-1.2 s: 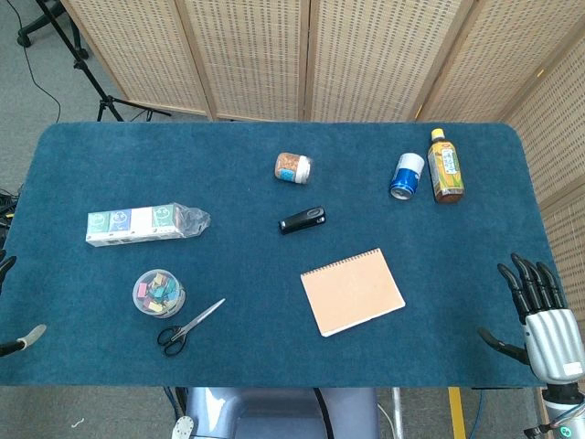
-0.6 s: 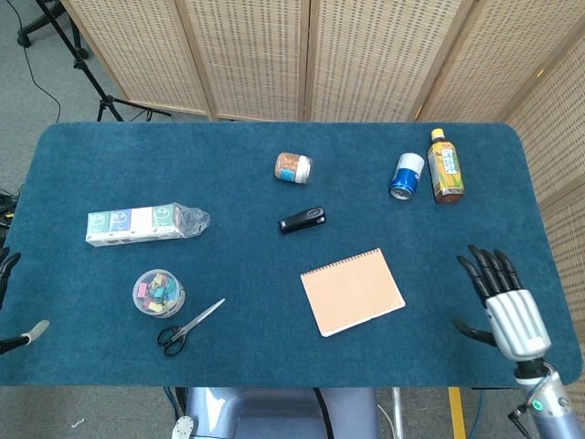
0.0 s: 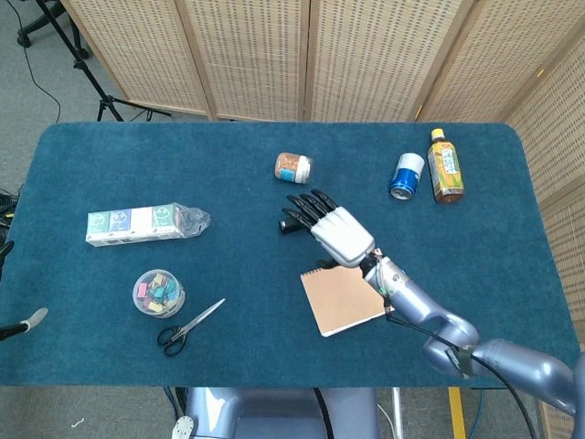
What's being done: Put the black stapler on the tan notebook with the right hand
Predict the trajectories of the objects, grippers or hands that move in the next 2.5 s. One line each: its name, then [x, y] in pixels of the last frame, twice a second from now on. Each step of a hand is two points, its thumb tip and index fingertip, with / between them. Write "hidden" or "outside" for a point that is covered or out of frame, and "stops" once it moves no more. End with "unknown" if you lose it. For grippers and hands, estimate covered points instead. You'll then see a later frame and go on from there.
black stapler: [303, 220] [303, 220] [305, 224] [302, 222] [350, 274] [354, 296]
left robot hand: [46, 310]/[13, 242] [45, 303]/[12, 236] [48, 300]/[16, 233] [56, 305]/[30, 237] [62, 314]/[40, 246] [64, 317]/[44, 249]
right robot hand: [317, 262]/[283, 210] [309, 246]/[282, 202] [314, 232]/[304, 205] [314, 230]/[301, 206] [360, 280]/[347, 258] [364, 299]/[353, 278]

